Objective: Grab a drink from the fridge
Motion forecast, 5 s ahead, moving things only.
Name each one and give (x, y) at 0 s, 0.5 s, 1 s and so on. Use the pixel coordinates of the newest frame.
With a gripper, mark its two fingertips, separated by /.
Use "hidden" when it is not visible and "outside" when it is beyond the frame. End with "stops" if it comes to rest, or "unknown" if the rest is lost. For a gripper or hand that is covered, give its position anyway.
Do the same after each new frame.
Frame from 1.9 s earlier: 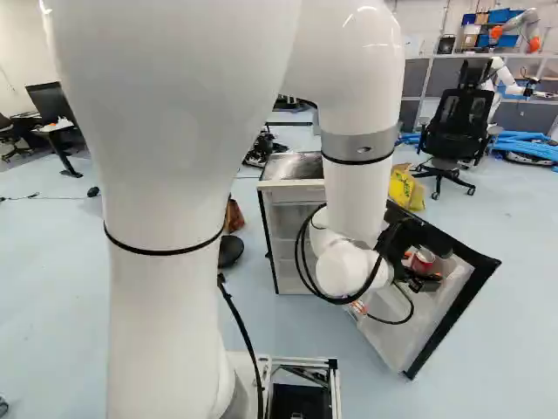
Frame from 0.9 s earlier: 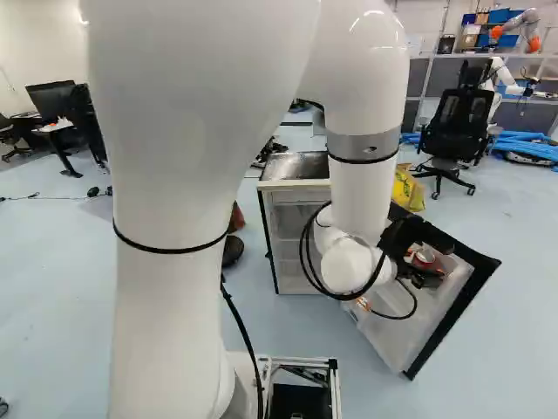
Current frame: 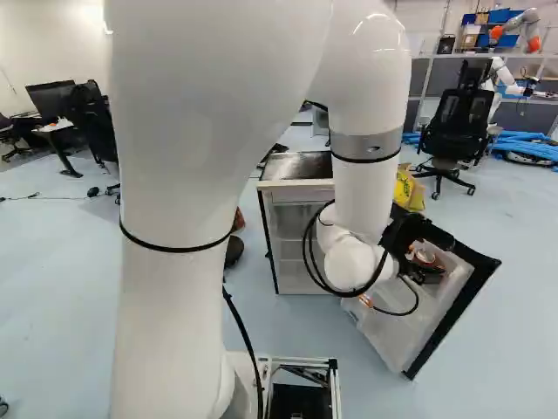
red soda can: (422, 263) (422, 263) (422, 263) (424, 263) (424, 263) (421, 263) (418, 263) (413, 262) (401, 261) (381, 260) (356, 253)
black gripper with orange fingertips: (413, 250)/(445, 270) (414, 251)/(445, 271) (414, 253)/(445, 273) (418, 254)/(438, 266) (418, 254)/(438, 266) (416, 255)/(435, 267) (413, 253)/(433, 266) (408, 250)/(428, 263) (396, 251)/(417, 262) (376, 251)/(398, 260) (352, 244)/(374, 252)

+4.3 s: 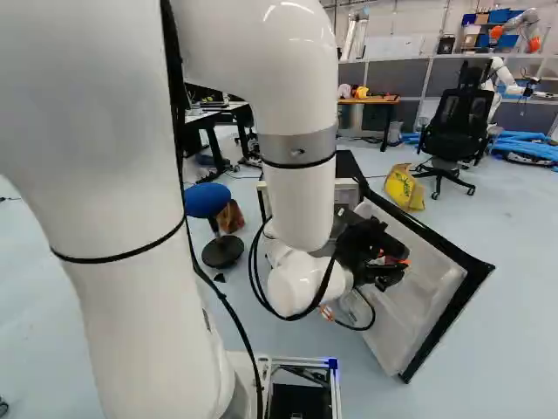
red soda can: (391, 262) (365, 258) (343, 243) (328, 230) (314, 220) (302, 214) (292, 209) (289, 206) (289, 203) (290, 198) (290, 191)
black gripper with orange fingertips: (386, 252)/(408, 263) (362, 249)/(383, 257) (339, 234)/(360, 240) (322, 222)/(343, 227) (306, 213)/(327, 217) (292, 208)/(313, 210) (281, 204)/(302, 205) (279, 201)/(300, 202) (278, 198)/(299, 198) (279, 191)/(300, 191) (280, 182)/(300, 182)

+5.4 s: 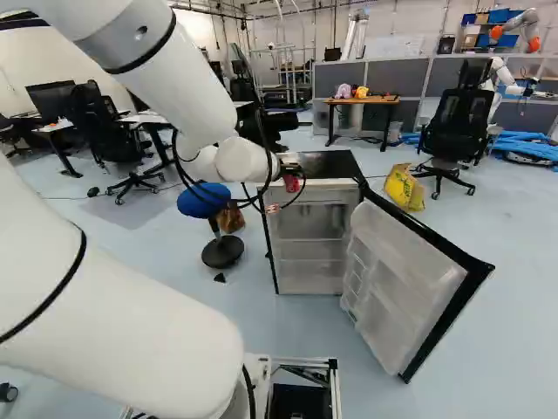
red soda can: (290, 179) (292, 170) (293, 167) (294, 163) stops
black gripper with orange fingertips: (281, 169)/(300, 169) (282, 161)/(302, 161) (284, 158)/(302, 158) (285, 155)/(303, 155) (286, 152)/(304, 152) (287, 151)/(304, 151) (287, 150)/(304, 150) (287, 151)/(304, 151) (284, 152)/(308, 153) (278, 154)/(314, 155) (279, 157)/(317, 160)

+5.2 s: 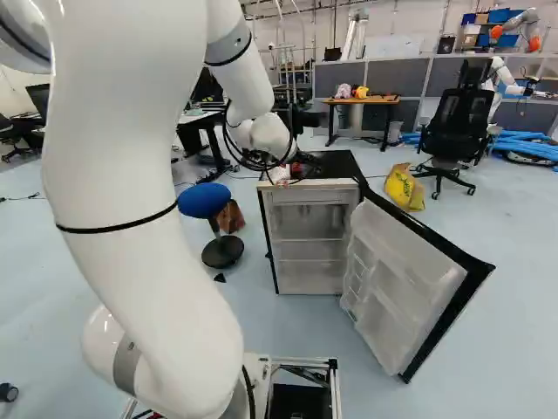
black gripper with orange fingertips: (280, 159)/(318, 161) (287, 160)/(325, 160) (303, 163)/(342, 167) (323, 168)/(359, 177) (342, 172)/(375, 184) (355, 175)/(390, 189) (365, 176)/(400, 194) (372, 177)/(410, 200) (385, 182)/(425, 207) (393, 187)/(432, 214) (401, 192)/(439, 222)

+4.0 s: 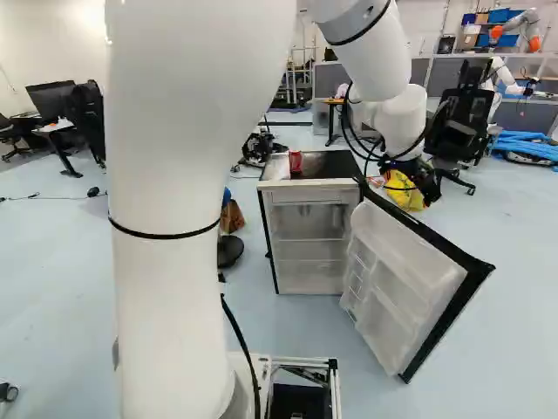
black mini fridge door with white lining: (409, 282) (409, 282) (409, 282) (409, 282) (409, 282) (408, 282) (404, 284) (392, 288) (373, 288) (354, 287) (339, 282)
black gripper with orange fingertips: (385, 182)/(425, 207) (393, 187)/(432, 214) (401, 192)/(439, 222) (407, 197)/(444, 229) (405, 203)/(442, 235) (403, 209)/(439, 241) (401, 212)/(438, 246) (395, 219)/(429, 255) (386, 225)/(417, 263) (374, 230)/(404, 269) (360, 234)/(389, 273)

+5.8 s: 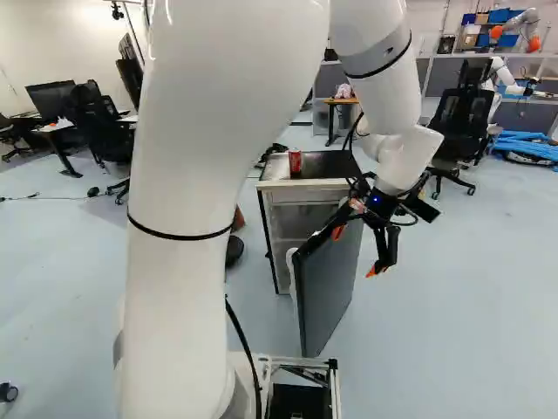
black mini fridge door with white lining: (327, 274) (323, 270) (317, 265) (315, 262) (315, 262) (315, 262) (315, 262) (315, 262) (314, 260) (313, 256) (312, 254)
black gripper with orange fingertips: (335, 241)/(366, 277) (319, 243)/(354, 275) (311, 238)/(345, 267) (311, 235)/(346, 260) (312, 235)/(347, 261) (315, 242)/(353, 267) (314, 250)/(359, 269) (309, 246)/(354, 256) (301, 243)/(346, 245) (293, 238)/(336, 237) (290, 235)/(331, 232)

